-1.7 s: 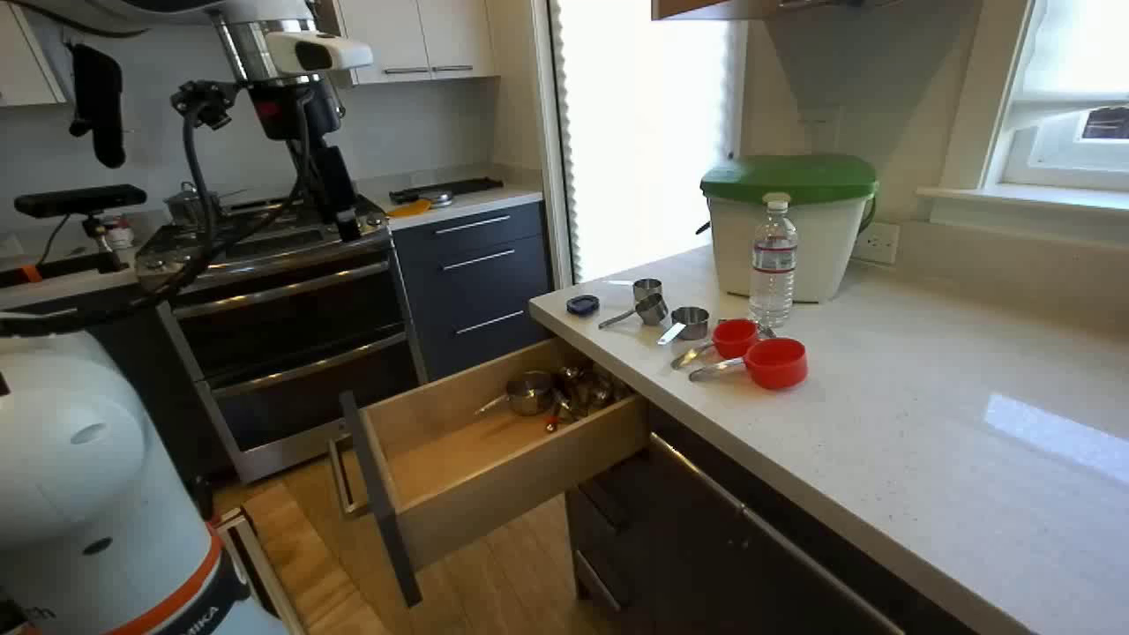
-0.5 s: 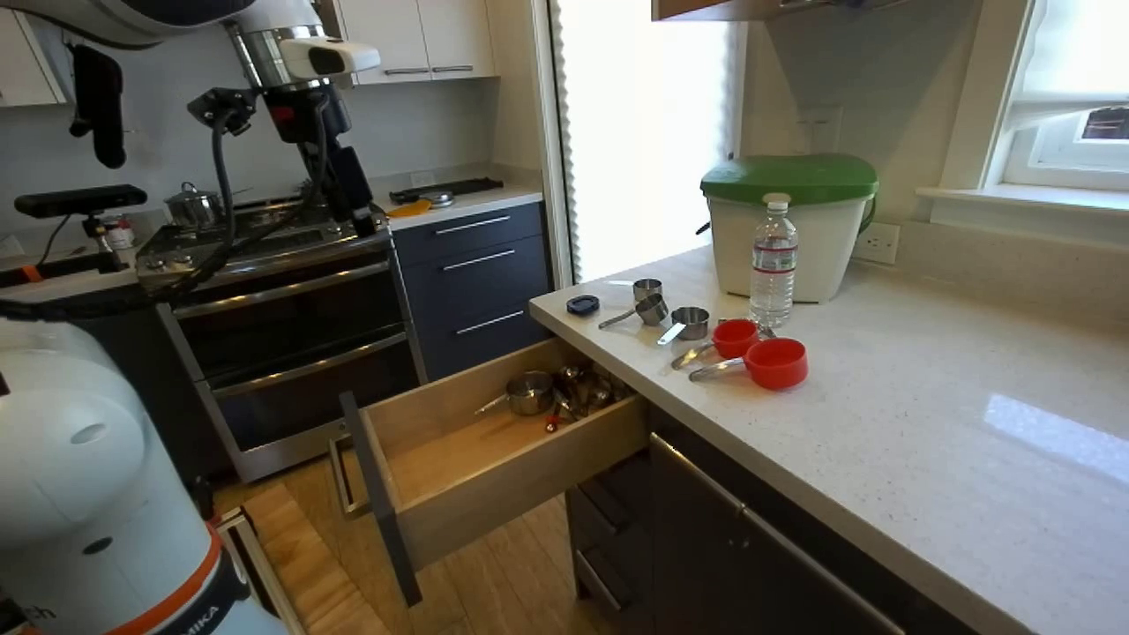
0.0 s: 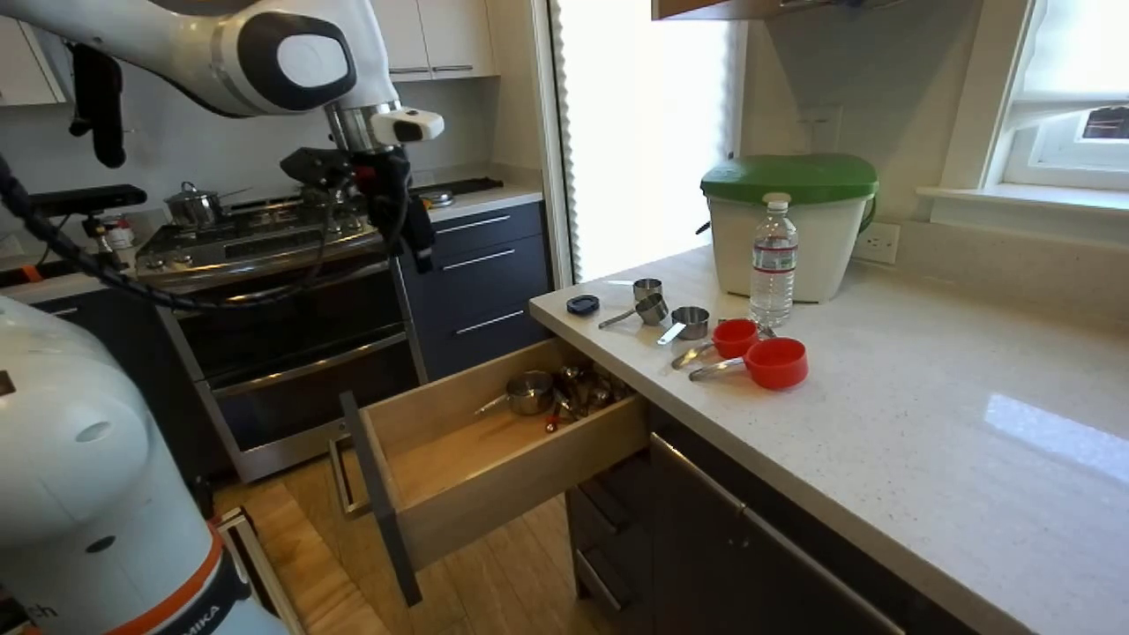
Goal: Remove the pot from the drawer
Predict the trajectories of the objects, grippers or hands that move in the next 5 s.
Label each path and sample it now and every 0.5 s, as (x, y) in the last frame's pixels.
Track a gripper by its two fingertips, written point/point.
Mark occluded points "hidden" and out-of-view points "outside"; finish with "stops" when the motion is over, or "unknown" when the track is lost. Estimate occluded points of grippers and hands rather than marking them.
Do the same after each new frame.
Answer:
small steel pot with handle: (526, 393) (526, 393) (526, 393) (526, 393) (526, 393) (526, 393) (526, 393) (526, 392) (523, 388) (514, 384) (521, 359)
gripper: (429, 272)/(401, 258) (456, 320)/(425, 304) (474, 355)/(442, 340) (488, 384)/(458, 366) (491, 404)/(464, 385) (498, 406)/(474, 387) (513, 412)/(490, 395) (508, 416)/(500, 410) (506, 402)/(500, 398) (487, 404)/(480, 401) (488, 377)/(481, 373)

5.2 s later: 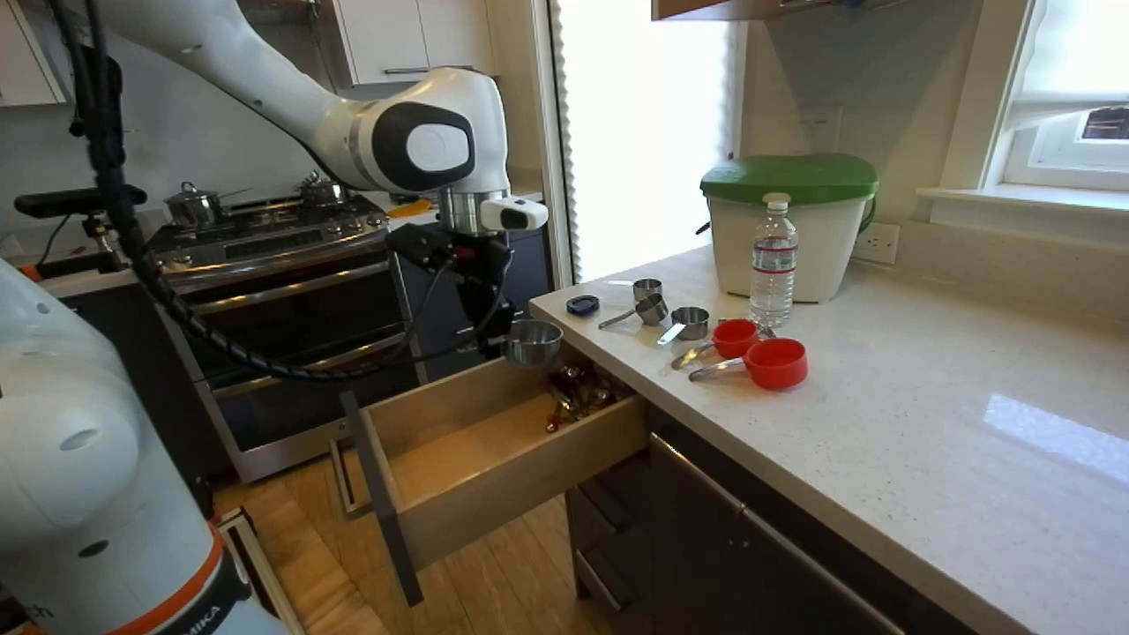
small steel pot with handle: (527, 344) (528, 342) (552, 339) (667, 331) (724, 352) (780, 372) (831, 392) (841, 399) stops
gripper: (495, 358)/(489, 354) (495, 357)/(489, 353) (513, 352)/(507, 347) (629, 346)/(624, 339) (721, 364)/(714, 356) (762, 379)/(758, 369) (775, 404)/(771, 393) (788, 412)/(783, 401) (790, 417)/(783, 406) (800, 417)/(778, 383) (748, 382)/(723, 343)

